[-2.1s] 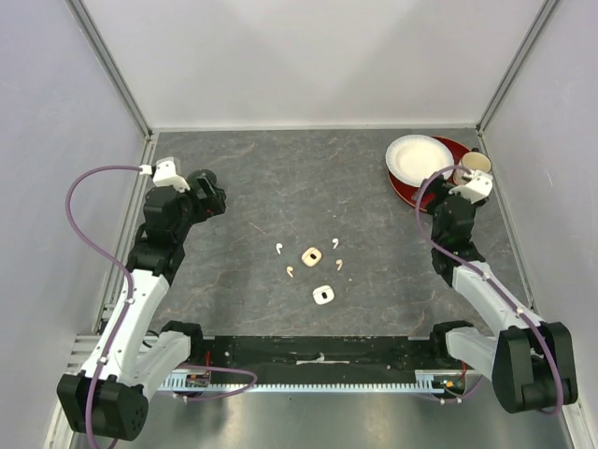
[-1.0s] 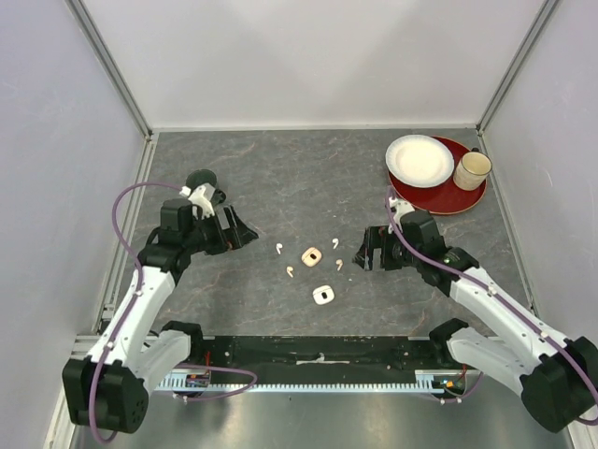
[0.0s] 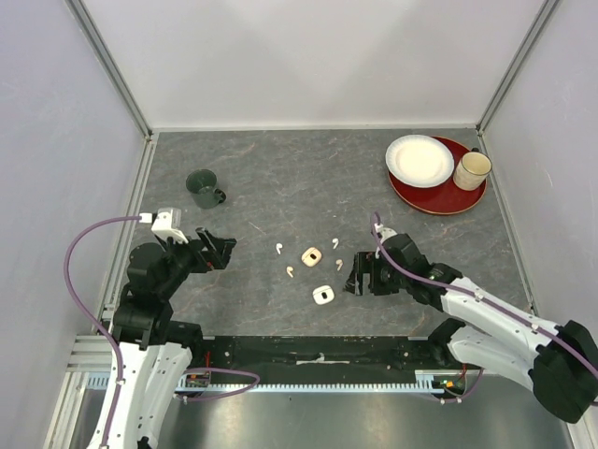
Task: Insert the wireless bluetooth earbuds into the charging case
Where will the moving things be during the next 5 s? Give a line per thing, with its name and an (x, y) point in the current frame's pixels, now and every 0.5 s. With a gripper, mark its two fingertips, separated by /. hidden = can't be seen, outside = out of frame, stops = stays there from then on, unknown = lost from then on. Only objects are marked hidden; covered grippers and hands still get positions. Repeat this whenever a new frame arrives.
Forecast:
robot's left gripper: (207, 241)/(233, 239) (207, 241)/(233, 239) (207, 241)/(233, 239) (207, 241)/(234, 239) (207, 241)/(234, 239) (208, 241)/(234, 240) (209, 241)/(235, 240) (214, 242)/(239, 240) (225, 211)/(250, 211) (230, 202)/(254, 203) (231, 202)/(255, 203)
robot's right gripper: (344, 289)/(367, 287) (324, 300)/(344, 297) (314, 304)/(333, 299) (305, 311)/(323, 303) (305, 299)/(327, 281) (321, 295)/(340, 269) (318, 297)/(333, 268) (322, 286)/(342, 260) (324, 285)/(344, 259) (325, 291)/(341, 263) (327, 285)/(343, 257)

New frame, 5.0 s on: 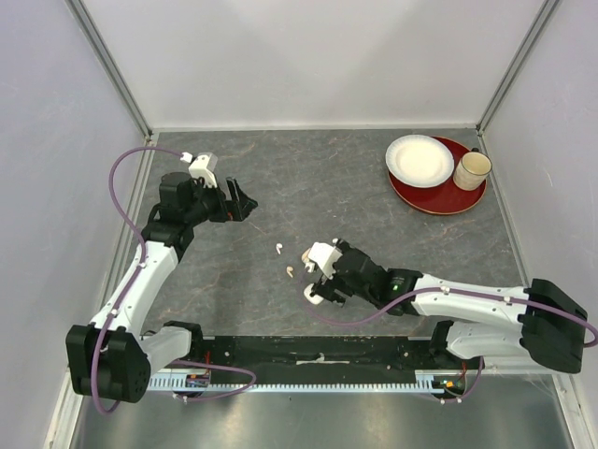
white charging case: (314, 294) (316, 294) (314, 295) (314, 295) (314, 295) hidden hidden (305, 280) (299, 262) (302, 259) (303, 258)
robot's left gripper: (231, 202)/(255, 203) (231, 202)/(255, 203) (231, 205)/(255, 205) (231, 206)/(255, 206) (231, 206)/(255, 206) (231, 206)/(255, 206) (231, 207)/(255, 207) (228, 203)/(252, 205) (255, 222)/(268, 227) (286, 251)/(295, 259) (294, 258)/(305, 263)
robot's right gripper: (327, 286)/(343, 258) (327, 291)/(337, 263) (311, 293)/(323, 266) (307, 292)/(323, 269) (306, 300)/(322, 278) (309, 303)/(324, 285) (311, 299)/(321, 288) (301, 285)/(310, 273) (300, 269)/(308, 254) stops

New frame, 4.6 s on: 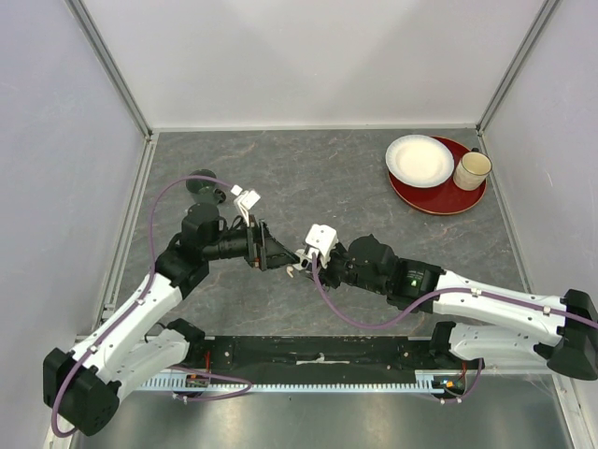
white charging case: (303, 259) (303, 258) (304, 257) (300, 252) (289, 240) (278, 229) stops
robot's left gripper: (288, 253)/(299, 259) (296, 257)/(306, 262) (303, 259)/(307, 262) (303, 262)/(304, 263) (284, 241)/(286, 244) (281, 229)/(283, 234) (281, 228)/(283, 232) (283, 229)/(285, 234) (286, 228)/(292, 239) stops
robot's right gripper: (301, 270)/(309, 254) (301, 269)/(308, 253) (300, 268)/(307, 252) (297, 273)/(313, 246) (317, 227)/(343, 218) (287, 224)/(297, 241) (280, 224)/(284, 242) stops

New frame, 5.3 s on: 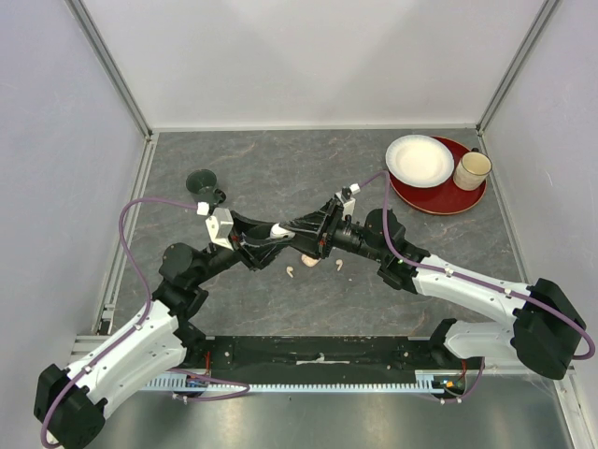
white charging case: (282, 231) (282, 230) (278, 235) (271, 239) (273, 240) (273, 245) (276, 248) (274, 249) (265, 257) stops
robot's left gripper: (286, 225)/(292, 238) (288, 229)/(291, 235) (286, 231)/(289, 238) (278, 236)/(281, 243) (280, 239)/(282, 246) (281, 244)/(283, 251) (284, 251)/(286, 259) (281, 251)/(283, 259) (272, 260)/(275, 267) stops
robot's right gripper: (282, 227)/(282, 238) (282, 227)/(282, 238) (282, 224)/(290, 240) (282, 234)/(302, 226) (281, 250)/(302, 240) (280, 247)/(301, 237) (279, 238)/(301, 229) (295, 214)/(317, 208) (337, 235)/(358, 238) (333, 237)/(350, 239) (330, 235)/(344, 237)

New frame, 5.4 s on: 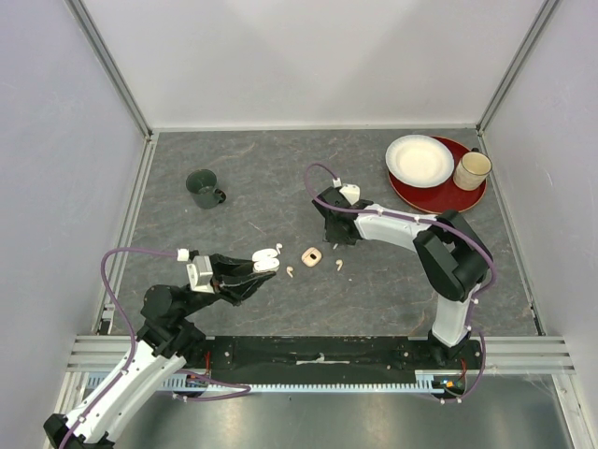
white earbud: (335, 243) (336, 244) (336, 244) (336, 244) hidden hidden (300, 225) (286, 233) (272, 241) stops
robot's left gripper: (272, 262)/(274, 270) (271, 261)/(274, 269) (271, 261)/(274, 269) (272, 261)/(274, 269) (272, 259)/(275, 266) (273, 253)/(276, 260) stops
robot's right gripper: (332, 238)/(344, 239) (333, 238)/(343, 239) (336, 239)/(340, 239) (336, 232)/(340, 233) (333, 218)/(337, 218) (333, 213)/(337, 214) (308, 221)/(312, 220) (283, 230)/(288, 228) (269, 241)/(273, 238) stops

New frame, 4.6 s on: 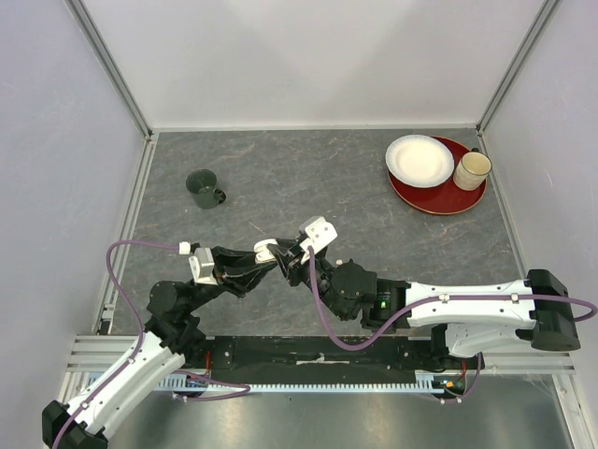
robot's left gripper: (274, 253)/(277, 260) (274, 253)/(277, 260) (273, 251)/(276, 257) (270, 247)/(273, 254) (270, 248)/(273, 255) (269, 247)/(272, 254) stops
robot's right gripper: (270, 243)/(274, 240) (271, 245)/(276, 242) (271, 246)/(276, 243) (269, 246)/(274, 242) (258, 253)/(279, 238) (277, 215)/(303, 209) (261, 237)/(280, 239) (259, 248)/(269, 251) (258, 245)/(266, 247) (260, 245)/(268, 246) (265, 235)/(286, 233)

